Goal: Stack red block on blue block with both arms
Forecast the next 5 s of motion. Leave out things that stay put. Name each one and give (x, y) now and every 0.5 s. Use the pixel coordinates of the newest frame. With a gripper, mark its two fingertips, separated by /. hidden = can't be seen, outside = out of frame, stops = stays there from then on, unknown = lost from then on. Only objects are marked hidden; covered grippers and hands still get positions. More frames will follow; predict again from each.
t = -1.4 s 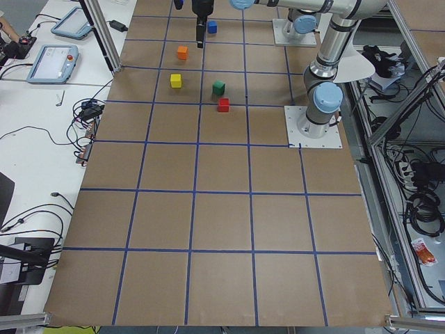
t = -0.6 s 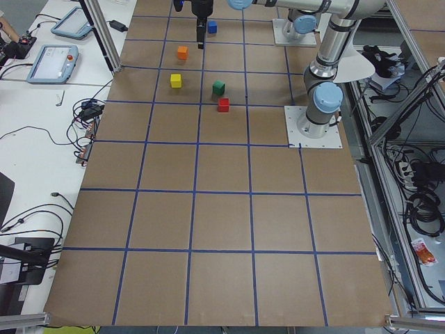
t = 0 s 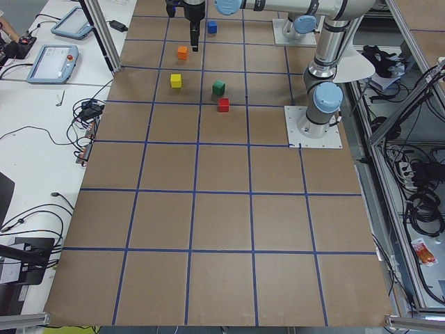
red block: (223, 105) (223, 105) (223, 105) (223, 105) (223, 105) (221, 101) (220, 97) (216, 84) (212, 69) (209, 61) (207, 65)
robot's left gripper: (196, 51)/(198, 36) (201, 58)/(202, 44) (217, 78)/(218, 65) (223, 97)/(223, 85) (225, 106)/(226, 94) (223, 110)/(224, 98) (220, 104)/(220, 96) (213, 74)/(212, 66) (210, 62)/(209, 54) (210, 66)/(209, 59) (207, 70)/(208, 61)

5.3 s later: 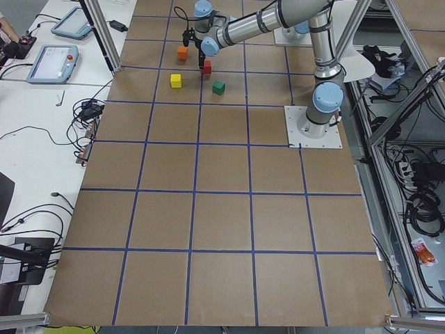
red block: (207, 67) (207, 67) (207, 67) (207, 67) (207, 67) (207, 67) (207, 67) (206, 66) (204, 60) (202, 54) (204, 38)
robot's left gripper: (204, 69)/(205, 57) (195, 63)/(198, 50) (199, 56)/(203, 42) (196, 48)/(199, 35) (199, 45)/(202, 32) stops
robot's right gripper: outside outside (203, 14)/(203, 5) (201, 38)/(201, 28) (204, 52)/(204, 42) (207, 64)/(205, 54) (209, 68)/(208, 59) (212, 71)/(210, 62) (211, 71)/(210, 65) (208, 64)/(207, 58) (208, 35)/(207, 30)

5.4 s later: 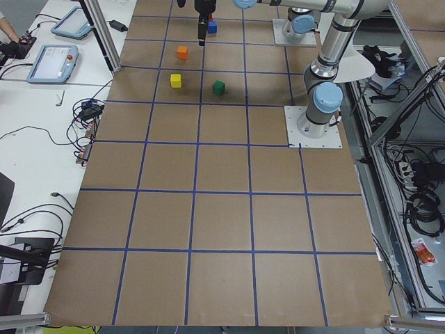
robot's right gripper: (213, 20)/(212, 15) (215, 18)/(214, 13) (215, 21)/(214, 16) (216, 21)/(214, 17) (217, 23)/(216, 19) (217, 24)/(215, 19) (218, 23)/(215, 16) (217, 16)/(215, 8) outside outside outside

